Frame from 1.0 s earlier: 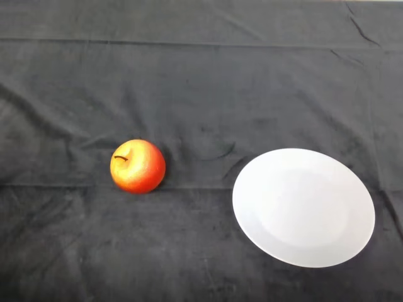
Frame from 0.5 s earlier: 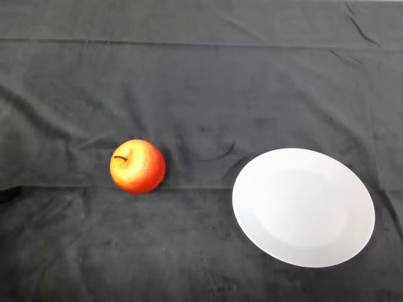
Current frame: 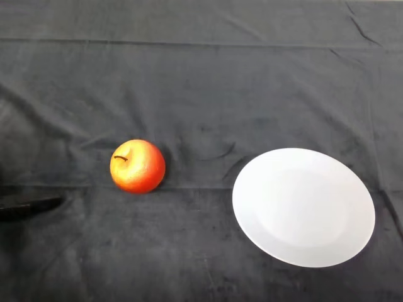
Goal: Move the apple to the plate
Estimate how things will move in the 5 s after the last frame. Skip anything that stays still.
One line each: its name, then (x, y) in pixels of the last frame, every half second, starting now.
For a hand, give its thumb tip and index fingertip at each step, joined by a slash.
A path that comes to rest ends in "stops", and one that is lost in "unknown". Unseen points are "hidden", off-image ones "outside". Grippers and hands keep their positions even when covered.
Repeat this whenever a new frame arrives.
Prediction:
red and yellow apple: (138, 166) (138, 166) (138, 166) (148, 165) (161, 165) (167, 164) (205, 151) (246, 147) (286, 189) (297, 206) (295, 200)
black robot hand: (61, 201)/(0, 123) (99, 201)/(26, 117) (135, 203)/(77, 109) (160, 208)/(115, 109) (173, 198)/(169, 135) (178, 196)/(176, 134) (212, 186)/(218, 120) (246, 182)/(263, 113) (276, 223)/(313, 160) (284, 239)/(327, 181) (286, 238)/(323, 163)

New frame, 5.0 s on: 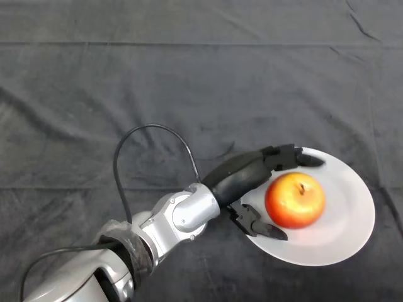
black robot hand: (286, 238)/(323, 163) (278, 235)/(308, 128) (244, 221)/(273, 104) (196, 209)/(201, 79) (149, 199)/(128, 74) (103, 182)/(48, 66) (54, 159)/(0, 60) (1, 145)/(0, 63) outside outside outside

